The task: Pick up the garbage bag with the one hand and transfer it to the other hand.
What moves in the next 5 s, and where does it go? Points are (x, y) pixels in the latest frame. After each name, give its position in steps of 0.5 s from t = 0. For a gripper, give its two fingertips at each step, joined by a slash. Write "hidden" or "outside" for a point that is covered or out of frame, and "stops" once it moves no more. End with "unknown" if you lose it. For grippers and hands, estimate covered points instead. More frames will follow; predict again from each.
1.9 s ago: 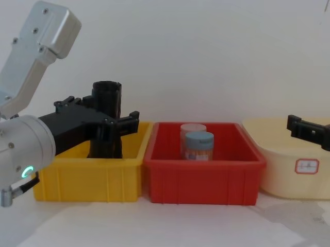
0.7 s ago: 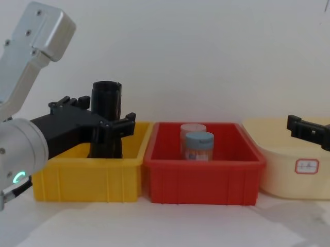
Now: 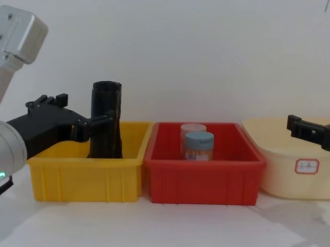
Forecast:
black garbage bag roll: (106, 132) (106, 132) (106, 132) (106, 132) (106, 132) (107, 130) (111, 124) (115, 117) (140, 97) (167, 83) (182, 73)
robot's left gripper: (69, 96)/(113, 114) (66, 96)/(107, 112) (72, 99)/(110, 113) (78, 101)/(114, 114) (86, 100)/(121, 112) (99, 100)/(125, 109) (105, 99)/(120, 104) (121, 80)/(133, 84) (148, 61)/(159, 65) (175, 44)/(186, 48) (191, 34)/(200, 37)

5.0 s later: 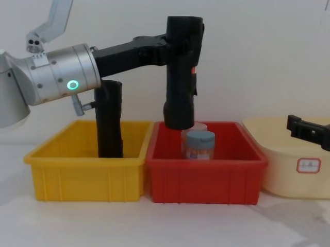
black garbage bag roll: (182, 73) (194, 66) (204, 63) (212, 60) (223, 55) (235, 53) (245, 58) (247, 61) (250, 63) stops
robot's left gripper: (191, 34)/(200, 37) (203, 28)/(212, 31) (214, 24)/(223, 27) (223, 21)/(231, 24) (233, 16)/(241, 19) (247, 13)/(255, 14) (255, 18)/(263, 19) (256, 21)/(265, 22) (259, 20)/(268, 20) stops
robot's right gripper: (288, 120)/outside (287, 120)/outside (276, 118)/(322, 110) (265, 114)/(309, 106) (251, 110)/(294, 102) (242, 108)/(284, 100) (244, 108)/(286, 101) (240, 112)/(282, 104) (231, 116)/(273, 106) (226, 112)/(268, 103) (221, 108)/(262, 100)

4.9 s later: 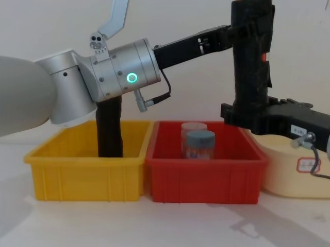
black garbage bag roll: (252, 62) (251, 64) (252, 63) (253, 62) (257, 61) (274, 61) (295, 64) (314, 105) (323, 134) (317, 139) (304, 145)
robot's left gripper: (260, 20)/(270, 19) (260, 22)/(269, 21) (260, 22)/(269, 21) (258, 23)/(274, 22) (253, 23)/(278, 22) (253, 23)/(278, 22) (253, 23)/(278, 22) (253, 23)/(278, 22) (253, 23)/(278, 22) (243, 20)/(268, 19) (205, 12)/(232, 13)
robot's right gripper: (222, 109)/(263, 100) (223, 103)/(255, 96) (228, 99)/(252, 95) (229, 97)/(254, 93) (233, 96)/(257, 92) (249, 93)/(273, 89) (272, 93)/(296, 90) (293, 96)/(318, 93) (292, 96)/outside (276, 93)/(319, 88) (254, 95)/(296, 88)

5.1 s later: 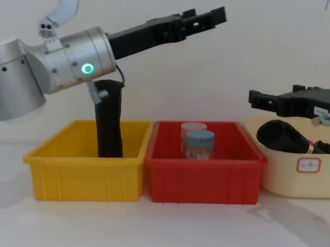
toothpick jar with blue lid: (200, 156) (200, 156) (200, 156) (200, 156) (200, 156) (200, 156) (200, 156) (200, 156) (200, 156) (201, 156) (206, 141)
robot's left gripper: (195, 11)/(223, 12) (152, 4)/(182, 9) outside/(166, 6) outside/(161, 4) stops
robot's right gripper: (250, 95)/(291, 88) (236, 97)/(277, 89) (211, 104)/(251, 94) (193, 116)/(232, 103) (186, 126)/(223, 110) (176, 134)/(212, 118) (174, 136)/(209, 121) (178, 137)/(213, 123) (180, 145)/(215, 130) (183, 149)/(215, 136) (188, 148)/(211, 139)

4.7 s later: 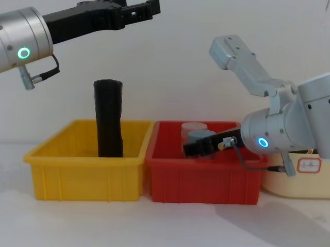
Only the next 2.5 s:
toothpick jar with blue lid: (201, 156) (209, 132) (218, 107) (239, 87) (279, 73) (301, 121)
robot's right gripper: (185, 149)/(212, 139) (188, 144)/(212, 136) (194, 108)/(219, 102) (222, 68)/(248, 66) (263, 57)/(290, 54) (294, 68)/(327, 64)

